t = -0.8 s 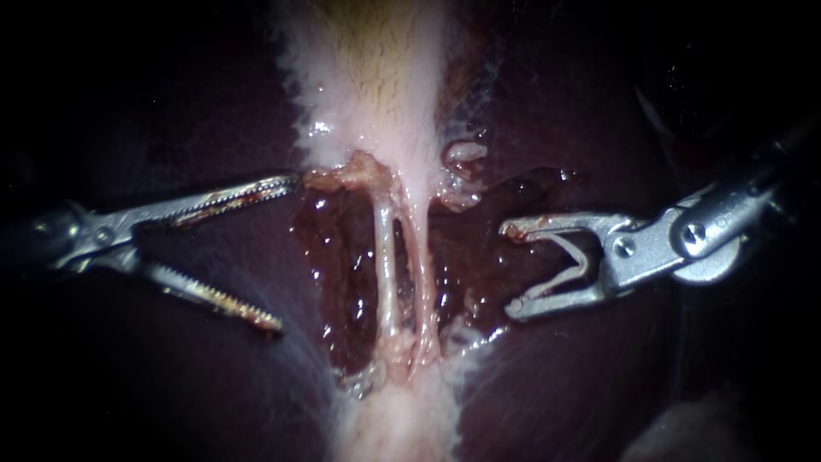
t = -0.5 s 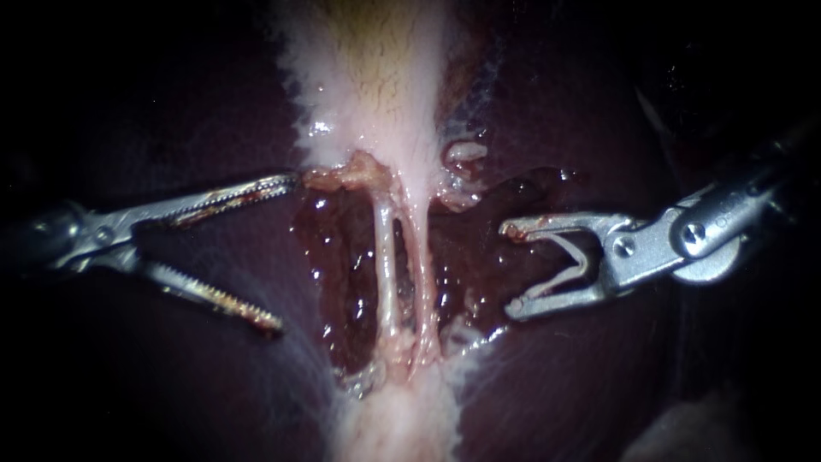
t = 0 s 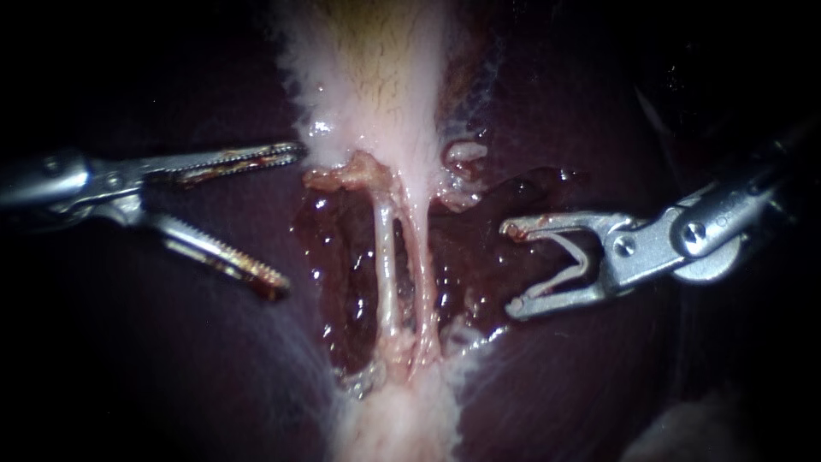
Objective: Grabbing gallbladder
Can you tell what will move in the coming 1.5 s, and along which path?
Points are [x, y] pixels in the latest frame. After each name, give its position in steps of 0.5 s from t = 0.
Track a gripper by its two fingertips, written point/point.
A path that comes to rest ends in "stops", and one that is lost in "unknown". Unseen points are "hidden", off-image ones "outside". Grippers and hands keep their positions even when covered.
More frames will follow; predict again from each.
left gripper: [303, 150]/[286, 290] [346, 130]/[339, 241] [354, 142]/[350, 209] [362, 155]/[361, 177]

